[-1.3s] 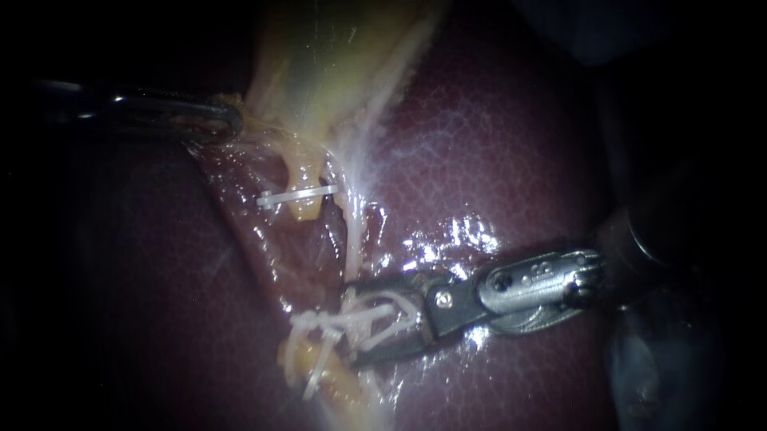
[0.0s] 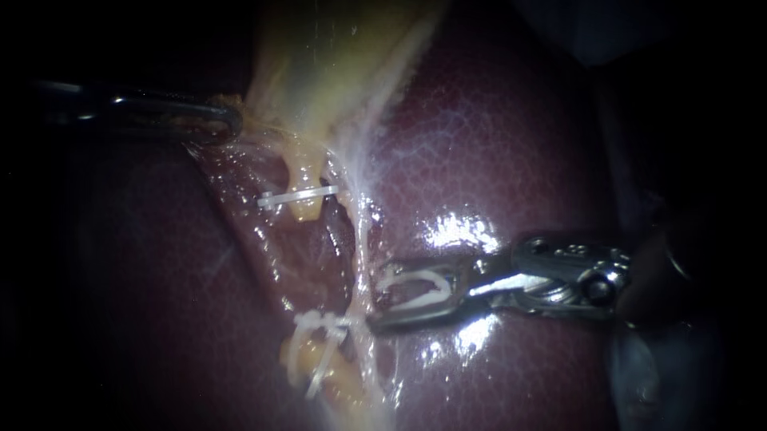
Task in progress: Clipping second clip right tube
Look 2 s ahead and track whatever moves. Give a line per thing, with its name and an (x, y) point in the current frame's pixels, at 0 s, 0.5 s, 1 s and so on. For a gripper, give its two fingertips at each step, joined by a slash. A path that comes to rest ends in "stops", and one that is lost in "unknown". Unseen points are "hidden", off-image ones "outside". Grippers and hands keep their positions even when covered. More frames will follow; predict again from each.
white surgical clip: (411, 291) (372, 296) (360, 303) (360, 299) (363, 321)
right gripper: (369, 324)/(376, 274) (328, 324)/(335, 281) (314, 329)/(315, 295) (313, 321)/(310, 295) (306, 314)/(304, 302)

